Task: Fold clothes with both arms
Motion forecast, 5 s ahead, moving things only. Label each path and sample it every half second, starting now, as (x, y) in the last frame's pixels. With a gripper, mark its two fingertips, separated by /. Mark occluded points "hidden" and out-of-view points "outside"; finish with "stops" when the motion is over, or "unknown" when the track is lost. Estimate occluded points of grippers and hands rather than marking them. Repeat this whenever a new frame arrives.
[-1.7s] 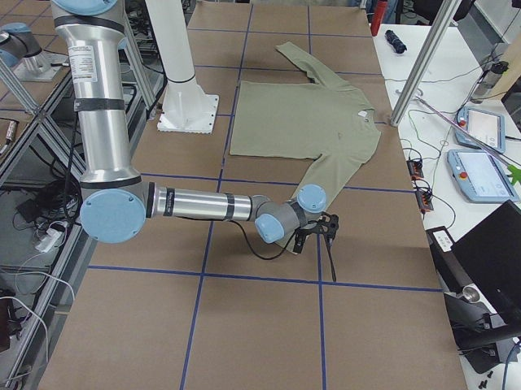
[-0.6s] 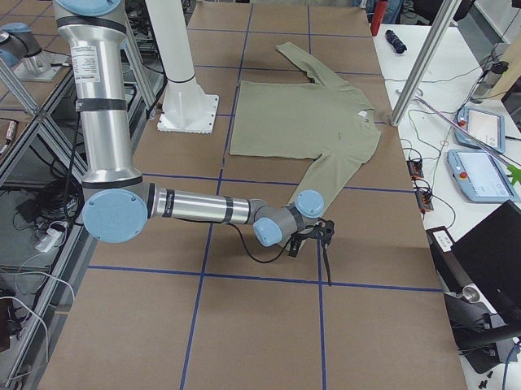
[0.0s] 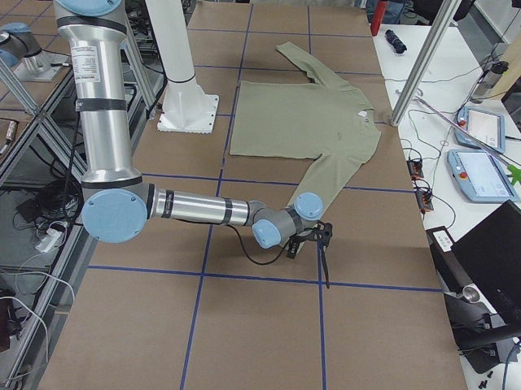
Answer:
olive green long-sleeve shirt: (307, 128) (307, 128) (307, 127) (308, 127) (307, 124) (306, 121) (305, 118) stops
robot's right gripper: (296, 235)/(290, 253) (294, 239)/(290, 255) (293, 247)/(291, 251) (299, 238)/(298, 238) (308, 184)/(307, 185) (328, 117)/(328, 118) (333, 76)/(333, 77) (319, 70)/(319, 70) (317, 67)/(316, 68) (323, 65)/(322, 67) (327, 54)/(322, 68)

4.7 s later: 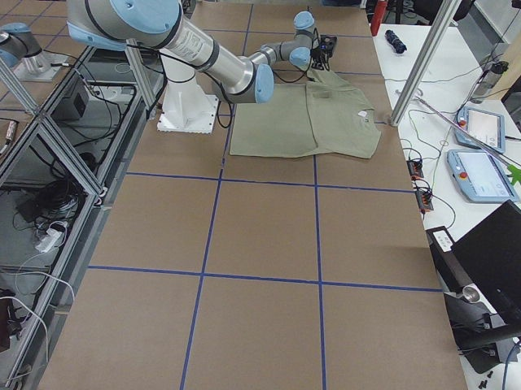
robot's left gripper: outside (297, 3)/(294, 6) (294, 18)/(292, 22) (293, 26)/(292, 31) (292, 28)/(292, 33) (291, 30)/(291, 35) (293, 34)/(292, 39) (290, 38)/(290, 43) stops
robot's right gripper: (324, 64)/(322, 69) (328, 48)/(322, 64) (331, 58)/(323, 75) (331, 76)/(323, 94) (333, 83)/(324, 101) (332, 84)/(323, 103) (333, 88)/(324, 107) (331, 94)/(322, 112) stops

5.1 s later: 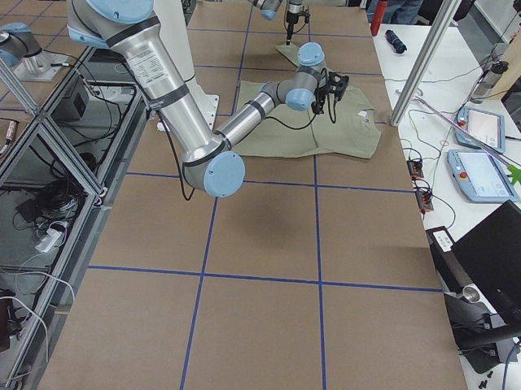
robot's left gripper: (288, 41)/(287, 46) (288, 42)/(287, 46) (288, 45)/(288, 45) (291, 44)/(291, 44) (304, 50)/(304, 50) (321, 71)/(321, 71) (329, 108)/(329, 108) (322, 127)/(322, 127) (320, 130)/(320, 130) (314, 125)/(317, 126) (296, 104)/(299, 105)
robot's right gripper: (331, 94)/(322, 113) (331, 94)/(322, 113) (331, 94)/(322, 113) (332, 95)/(323, 114) (339, 112)/(331, 132) (344, 128)/(338, 150) (346, 132)/(340, 154) (347, 133)/(342, 155) (348, 133)/(342, 155) (345, 132)/(339, 154) (317, 132)/(308, 151)

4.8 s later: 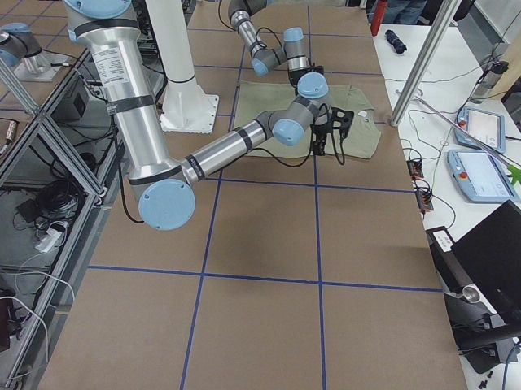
robot's left gripper: (303, 115)/(306, 116) (286, 91)/(288, 92) (277, 80)/(278, 80) (275, 76)/(275, 77) (274, 75)/(274, 76) (274, 75)/(275, 76) (274, 75)/(275, 76) (273, 76)/(274, 77) (273, 76)/(274, 76) (273, 75)/(274, 76) (262, 76)/(265, 79)
robot's right gripper: (331, 133)/(323, 154) (294, 126)/(285, 143) (265, 121)/(253, 135) (255, 127)/(242, 139) (252, 131)/(239, 142) (248, 138)/(235, 148) (243, 144)/(231, 153) (241, 148)/(230, 156) (237, 150)/(231, 155) (232, 150)/(232, 150) (230, 144)/(230, 144)

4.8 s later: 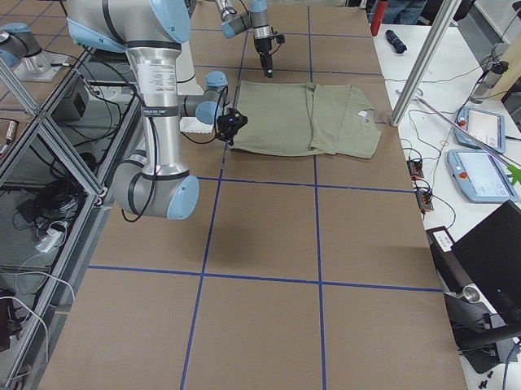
olive green long-sleeve shirt: (303, 119) (303, 119) (303, 119) (303, 119) (301, 119) (299, 119) (298, 119) (296, 119) (308, 119) (315, 119) (321, 119)
robot's left gripper: (268, 77)/(271, 78) (254, 75)/(257, 79) (242, 79)/(245, 84) (241, 81)/(243, 86) (242, 84)/(242, 84) (232, 79)/(232, 79) (223, 74)/(223, 74) (233, 68)/(233, 68) (270, 62)/(270, 62) (307, 62)/(307, 62) (329, 70)/(329, 70)
robot's right gripper: (231, 145)/(231, 145) (229, 145)/(229, 145) (229, 146)/(228, 146) (228, 146)/(228, 146) (228, 145)/(228, 146) (225, 143)/(225, 143) (217, 140)/(217, 140) (233, 133)/(233, 133) (270, 133)/(270, 133) (315, 141)/(315, 142) (345, 146)/(345, 146)

